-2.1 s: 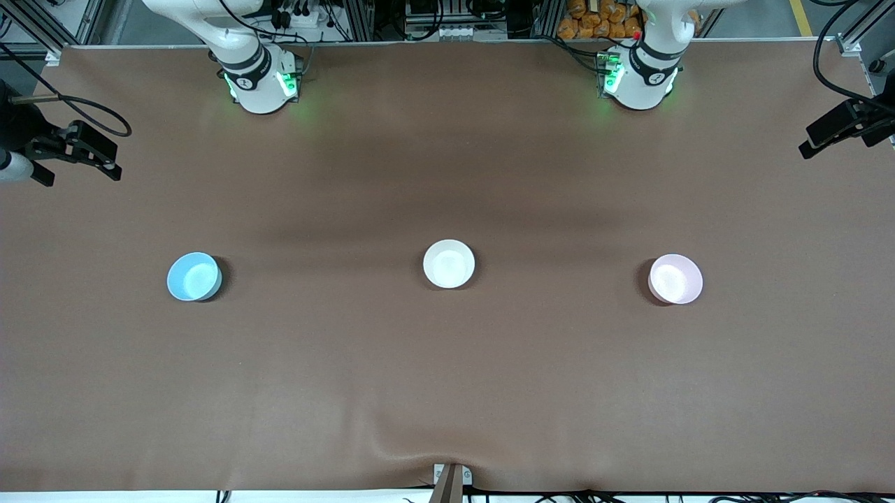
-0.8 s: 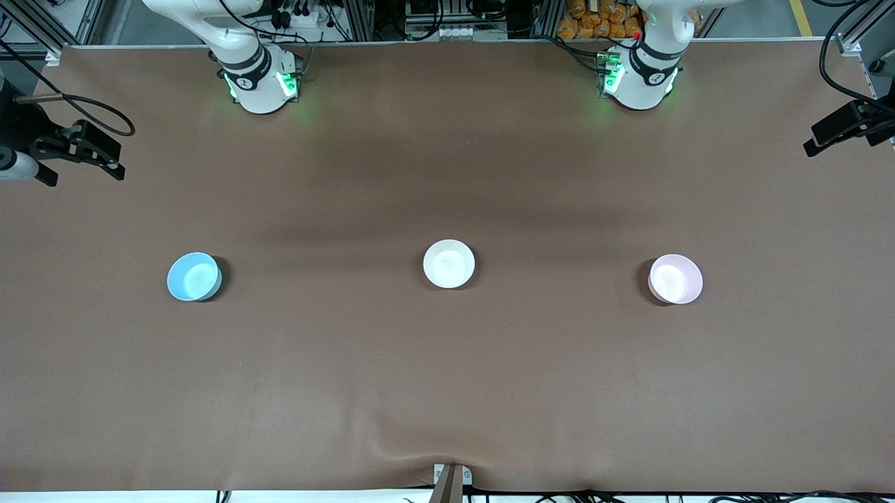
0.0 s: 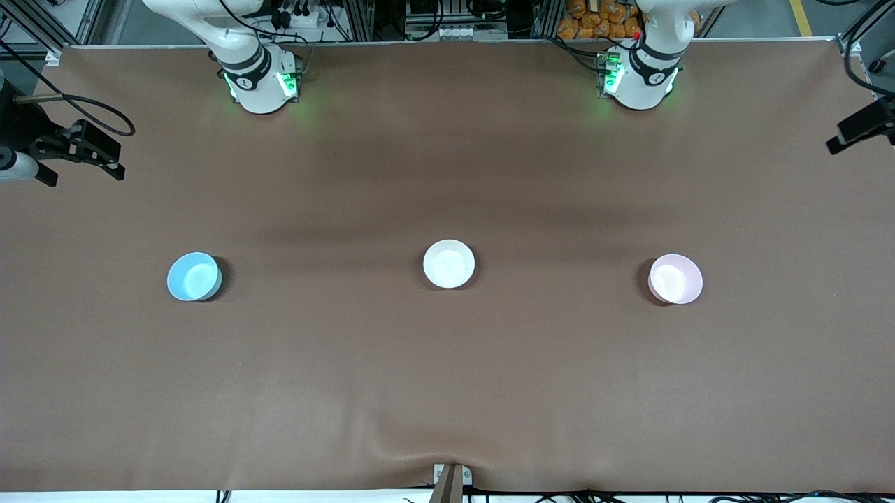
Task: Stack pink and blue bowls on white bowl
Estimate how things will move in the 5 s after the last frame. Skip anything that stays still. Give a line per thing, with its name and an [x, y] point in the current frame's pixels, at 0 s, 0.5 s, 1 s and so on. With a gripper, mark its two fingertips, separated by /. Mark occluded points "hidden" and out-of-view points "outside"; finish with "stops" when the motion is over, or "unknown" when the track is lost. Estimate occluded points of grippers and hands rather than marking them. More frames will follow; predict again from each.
pink bowl: [675, 279] [675, 279] [675, 279] [675, 279] [675, 279] [675, 279] [670, 281] [629, 279] [580, 277] [531, 275] [496, 267]
robot's left gripper: [834, 149]/[889, 140] [870, 151]/outside [844, 189]/[891, 186] [771, 266]/[815, 261] [724, 286]/[762, 281] [691, 288]/[724, 285] [690, 283]/[698, 282] [683, 283]/[684, 283] [646, 291]/[646, 291] [564, 281]/[565, 281] [496, 261]/[497, 261]

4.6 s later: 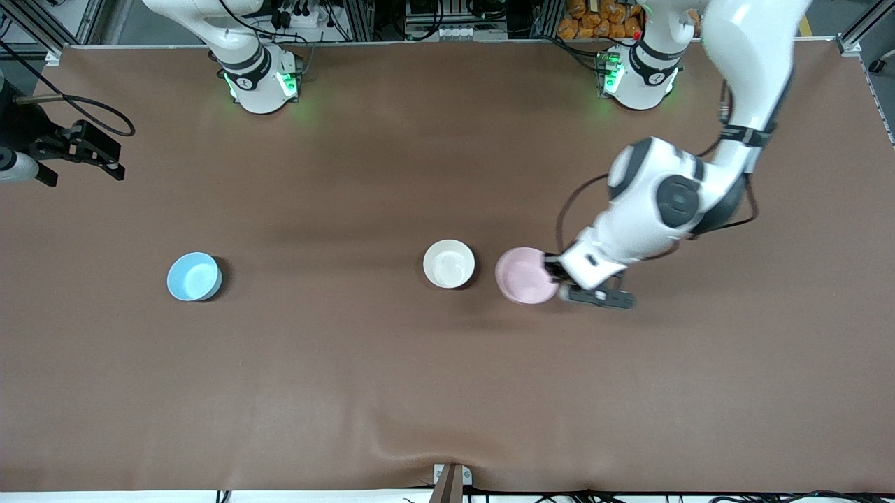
pink bowl: [526, 275] [492, 266] [459, 257] [452, 258] stops
robot's left gripper: [552, 278]/[553, 279] [494, 261]/[495, 261] [482, 257]/[483, 257] [465, 253]/[466, 253] [472, 259]/[473, 259] [467, 261]/[480, 262] [537, 270]/[580, 265] [635, 251]/[685, 239] [706, 243]/[755, 229] [752, 241]/[803, 230] [791, 230]/[842, 217]
robot's right gripper: [59, 181]/[121, 175] [59, 181]/[121, 175] [59, 181]/[121, 175] [59, 181]/[121, 175] [59, 181]/[121, 175] [59, 181]/[121, 175] [48, 188]/[108, 185] [59, 218]/[111, 219] [88, 246]/[131, 243] [140, 272]/[171, 269] [159, 279]/[179, 277]

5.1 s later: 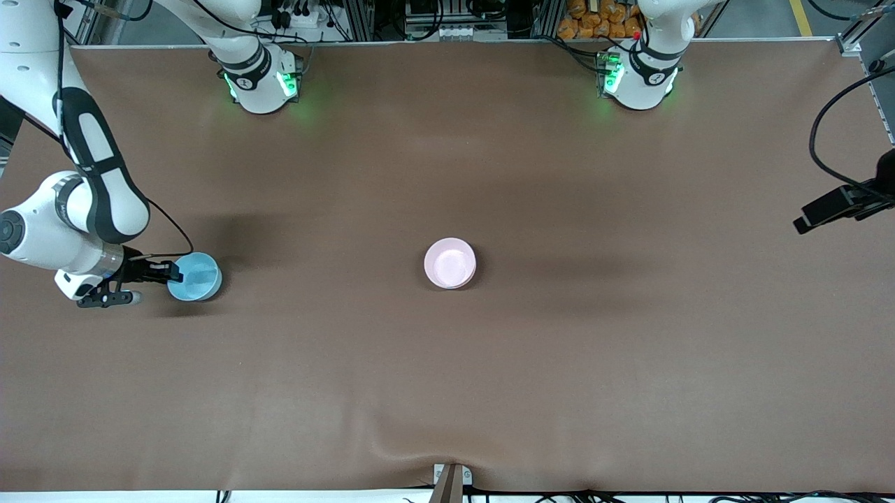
blue bowl: [194, 277] [227, 280] [260, 283] [307, 281] [398, 264] [446, 260] stops
robot's left gripper: [800, 228]/[852, 215] [813, 218]/[865, 204] [813, 218]/[865, 204] [811, 218]/[864, 204] [811, 218]/[864, 205] [811, 217]/[865, 205] [816, 208]/[872, 197] [815, 183]/[871, 172] [803, 182]/[859, 173] [798, 182]/[856, 174] [790, 181]/[848, 173]
robot's right gripper: [163, 279]/[179, 278] [173, 279]/[174, 279] [194, 280]/[194, 280] [281, 278]/[282, 279] [384, 251]/[385, 252] [425, 253]/[426, 253] [422, 256]/[423, 256] [430, 251]/[431, 251] [428, 253]/[429, 253] [428, 255]/[429, 256] [415, 255]/[439, 264]

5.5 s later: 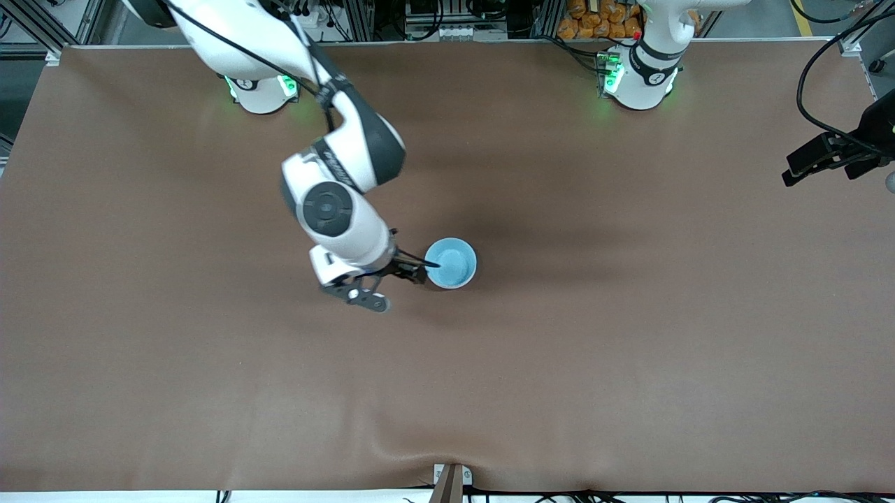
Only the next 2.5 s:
robot's right gripper: [376, 266]/[415, 279] [296, 276]/[340, 285] [191, 265]/[239, 279] [123, 202]/[181, 217] [96, 188]/[154, 198] [67, 188]/[126, 195]

